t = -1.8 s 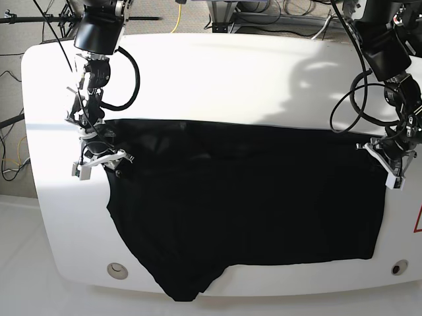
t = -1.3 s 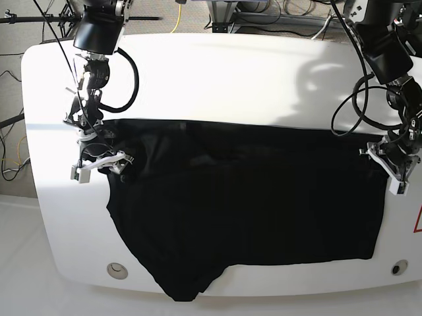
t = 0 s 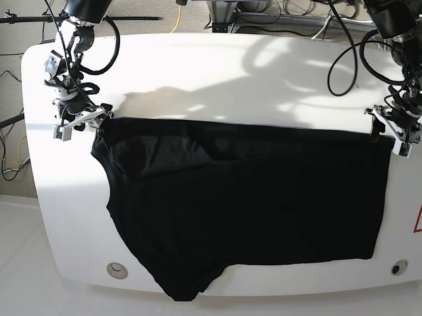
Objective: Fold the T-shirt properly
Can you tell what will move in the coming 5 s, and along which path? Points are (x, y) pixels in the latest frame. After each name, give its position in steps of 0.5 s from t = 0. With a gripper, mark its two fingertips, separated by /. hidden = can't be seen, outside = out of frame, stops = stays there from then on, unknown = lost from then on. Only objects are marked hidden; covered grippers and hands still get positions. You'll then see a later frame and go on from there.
black T-shirt: (237, 197) (236, 197) (236, 197) (236, 197) (236, 197) (236, 197) (236, 197) (238, 196) (240, 195) (241, 189) (242, 181)
robot's left gripper: (389, 150)/(371, 144) (392, 136)/(368, 128) (375, 133)/(354, 122) (377, 130)/(357, 121) (398, 147)/(375, 142) (394, 146)/(371, 142) (391, 142)/(368, 138) (388, 142)/(370, 140) (378, 138)/(374, 137) (378, 134)/(376, 133) (379, 123)/(377, 123)
robot's right gripper: (103, 140)/(84, 134) (99, 133)/(79, 128) (99, 132)/(79, 126) (105, 132)/(86, 128) (105, 133)/(87, 129) (106, 134)/(88, 130) (108, 134)/(91, 131) (106, 133)/(95, 130) (104, 132)/(102, 131) (106, 131)/(105, 130) (105, 120)/(104, 120)

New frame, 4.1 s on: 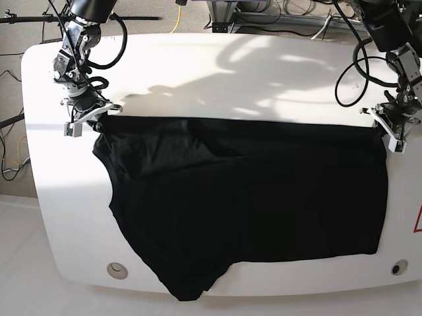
black T-shirt: (240, 195) (241, 187) (242, 180) (240, 157) (240, 143) (241, 140) (241, 138) stops
robot's left gripper: (377, 136)/(375, 135) (378, 134)/(376, 134) (380, 117)/(378, 116) (383, 83)/(381, 82) (364, 60)/(363, 60) (366, 59)/(365, 59) (376, 60)/(370, 58) (383, 67)/(364, 59) (404, 77)/(383, 70) (405, 76)/(384, 69) (409, 108)/(387, 102)
robot's right gripper: (104, 132)/(103, 132) (106, 130)/(105, 130) (104, 115)/(103, 115) (101, 86)/(100, 86) (99, 74)/(98, 74) (96, 71)/(94, 71) (97, 71)/(96, 71) (103, 71)/(89, 72) (99, 77)/(84, 79) (99, 80)/(83, 83) (98, 130)/(80, 131)

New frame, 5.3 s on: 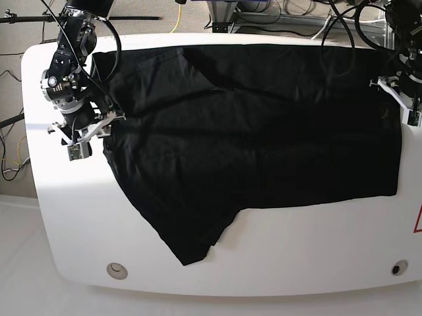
robot's left gripper: (406, 123)/(384, 117) (406, 122)/(384, 117) (403, 131)/(382, 128) (410, 155)/(390, 153) (408, 168)/(389, 169) (409, 179)/(389, 180) (404, 178)/(384, 181) (391, 180)/(371, 182) (387, 178)/(368, 180) (399, 182)/(380, 185) (394, 187)/(375, 191)
robot's right gripper: (109, 153)/(91, 155) (113, 149)/(96, 151) (122, 167)/(106, 167) (124, 190)/(108, 189) (127, 200)/(112, 197) (131, 197)/(117, 193) (136, 197)/(122, 194) (145, 196)/(130, 195) (153, 196)/(142, 195) (157, 194)/(147, 193) (160, 194)/(146, 193)

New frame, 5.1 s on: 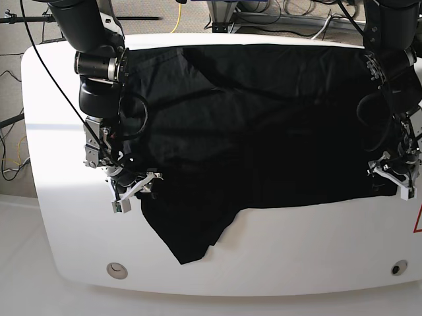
robot's left gripper: (393, 187)/(373, 191) (393, 185)/(374, 189) (391, 185)/(372, 191) (393, 185)/(374, 191) (393, 184)/(374, 190) (389, 184)/(371, 190) (390, 183)/(372, 190) (393, 182)/(374, 189) (399, 182)/(381, 189) (399, 180)/(380, 187) (399, 177)/(382, 183)

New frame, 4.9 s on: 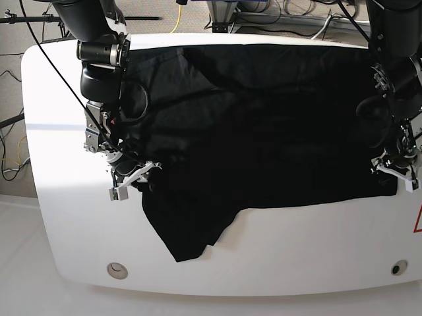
black T-shirt: (242, 136) (242, 136) (242, 136) (243, 136) (243, 136) (247, 139) (248, 137) (247, 136) (250, 142) (246, 138) (241, 126)
robot's left gripper: (399, 178)/(380, 185) (401, 176)/(383, 182) (401, 174)/(381, 182) (390, 177)/(387, 178) (389, 180)/(388, 180) (402, 189)/(401, 189) (397, 183)/(396, 183) (398, 181)/(397, 181) (417, 193)/(416, 193) (408, 186)/(407, 186) (403, 164)/(402, 164)
robot's right gripper: (160, 187)/(148, 187) (158, 186)/(150, 186) (157, 186)/(151, 186) (155, 184)/(153, 184) (156, 188)/(155, 188) (155, 196)/(154, 196) (156, 190)/(154, 190) (153, 193)/(152, 193) (148, 203)/(146, 204) (143, 195)/(141, 196) (138, 172)/(136, 173)

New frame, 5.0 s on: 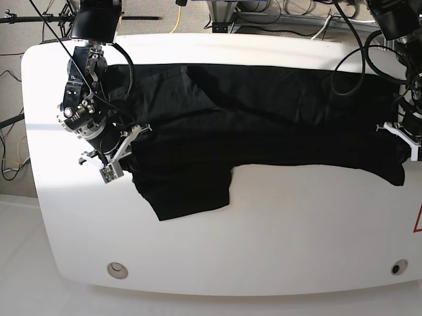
black T-shirt: (241, 126) (238, 120) (237, 117) (234, 111) (231, 105) stops
robot's left gripper: (403, 164)/(402, 164) (399, 150)/(398, 150) (399, 141)/(398, 141) (393, 113)/(392, 113) (409, 130)/(386, 124) (409, 134)/(382, 126) (409, 136)/(385, 130) (404, 148)/(381, 143) (399, 142)/(376, 137) (403, 143)/(378, 138) (403, 142)/(379, 138)
robot's right gripper: (138, 172)/(136, 173) (133, 161)/(131, 161) (130, 145)/(128, 146) (119, 127)/(118, 127) (129, 127)/(118, 131) (134, 125)/(115, 132) (118, 147)/(96, 153) (122, 159)/(101, 165) (129, 173)/(109, 176) (163, 189)/(144, 193) (177, 178)/(159, 182)

